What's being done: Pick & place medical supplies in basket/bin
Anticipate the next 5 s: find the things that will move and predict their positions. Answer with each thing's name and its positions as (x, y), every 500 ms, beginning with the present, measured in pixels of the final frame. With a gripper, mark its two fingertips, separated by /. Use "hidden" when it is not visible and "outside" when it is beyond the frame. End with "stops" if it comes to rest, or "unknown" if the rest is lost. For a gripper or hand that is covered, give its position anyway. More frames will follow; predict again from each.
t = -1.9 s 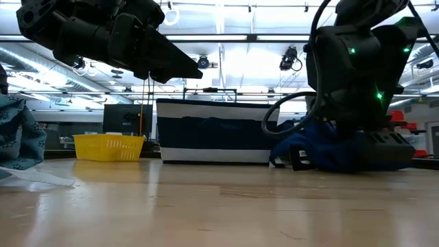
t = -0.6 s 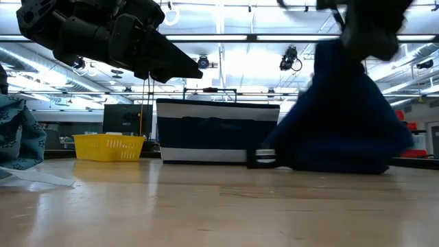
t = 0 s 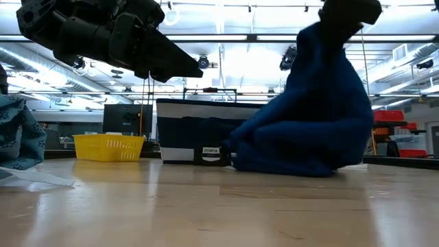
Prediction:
dark blue cloth: (309, 117) (303, 127) (297, 137) (292, 148) (301, 146) (307, 117) (271, 64) (256, 56) (227, 59) (199, 63) (207, 101)
robot's left gripper: (202, 72)/(198, 64) (203, 71)/(199, 63) (203, 71)/(198, 62) (203, 71)/(198, 62) (203, 71)/(198, 62) (203, 69)/(199, 60) (203, 64)/(197, 54) (203, 55)/(198, 46) (202, 52)/(195, 43) stops
robot's right gripper: (319, 61)/(319, 60) (287, 82)/(285, 78) (290, 151)/(284, 135) (283, 191)/(279, 173) (276, 184)/(276, 183) (279, 78)/(279, 77) outside outside outside (211, 18)/(211, 18) (226, 90)/(227, 90)

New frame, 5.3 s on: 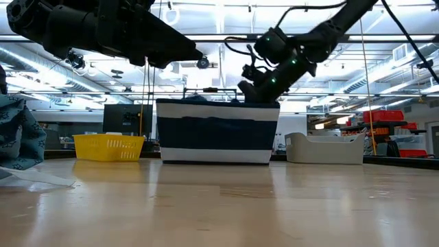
teal patterned hospital gown: (18, 137) (18, 137) (18, 137) (18, 137) (18, 137) (18, 137) (18, 137) (18, 137) (10, 162) (5, 172) (53, 146)
robot's left gripper: (202, 54)/(195, 45) (201, 56)/(195, 48) (201, 59)/(194, 52) (200, 61)/(194, 53) (199, 64)/(192, 56) (173, 62)/(140, 42) (64, 93)/outside outside outside outside outside
robot's right gripper: (238, 119)/(238, 119) (232, 120)/(237, 121) (217, 95)/(226, 100) (205, 41)/(210, 50) (261, 38)/(257, 49) (329, 39)/(315, 53) (334, 46)/(319, 60) (334, 51)/(319, 64) (334, 51)/(319, 64) (333, 52)/(319, 65) (331, 56)/(318, 68)

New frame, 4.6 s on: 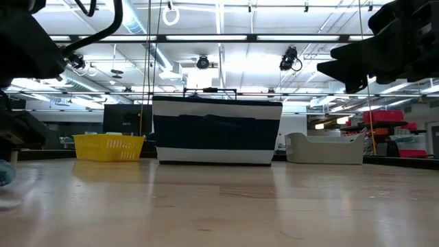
teal patterned hospital gown: (5, 173) (65, 140) (125, 106) (203, 78) (227, 49) (224, 59) (222, 75) (223, 91) (219, 94) (220, 99) (222, 105)
robot's left gripper: outside outside outside outside outside (199, 11)/(200, 10) (202, 92)/(202, 92) (199, 113)/(201, 113) (191, 92)/(200, 89) (208, 62)/(208, 61) (220, 100)/(220, 100)
robot's right gripper: (332, 53)/(318, 66) (331, 56)/(318, 68) (330, 57)/(318, 69) (330, 57)/(318, 69) (330, 57)/(318, 69) (330, 59)/(318, 70) (328, 64)/(317, 74) (327, 67)/(317, 76) stops

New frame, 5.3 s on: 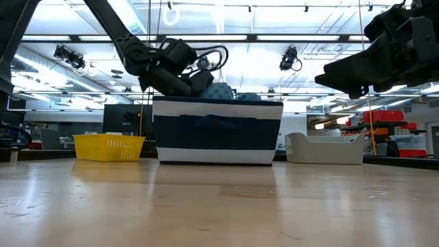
robot's left gripper: (226, 119)/(226, 119) (224, 61)/(224, 61) (173, 18)/(173, 18) (125, 22)/(125, 22) (109, 6)/(109, 6) (118, 37)/(118, 37) (135, 46)/(135, 46) (141, 55)/(141, 55) (141, 56)/(141, 56) (132, 52)/(131, 52) (115, 41)/(114, 40)
robot's right gripper: (324, 69)/(316, 79) (326, 78)/(317, 88) (334, 45)/(320, 59) (355, 23)/(334, 41) (383, 8)/(362, 23) (391, 18)/(370, 31) stops

